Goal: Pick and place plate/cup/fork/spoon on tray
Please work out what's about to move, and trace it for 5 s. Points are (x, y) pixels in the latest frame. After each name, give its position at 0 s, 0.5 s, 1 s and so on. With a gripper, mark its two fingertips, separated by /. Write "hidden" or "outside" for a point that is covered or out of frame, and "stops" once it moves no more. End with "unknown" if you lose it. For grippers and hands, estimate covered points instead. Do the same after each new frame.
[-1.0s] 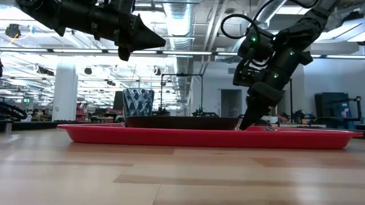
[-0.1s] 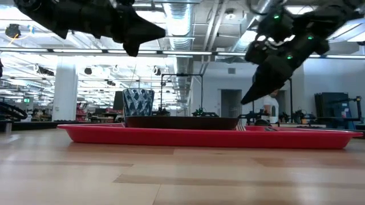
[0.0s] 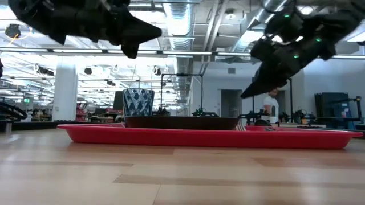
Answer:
robot's left gripper: (162, 33)/(162, 33) (133, 41)/(133, 41) (115, 49)/(115, 49) (101, 50)/(101, 50) (101, 55)/(101, 55) stops
robot's right gripper: (242, 101)/(242, 101) (250, 71)/(250, 71) (266, 68)/(266, 68) (280, 58)/(280, 59) (285, 59)/(285, 59) (285, 63)/(285, 63) stops

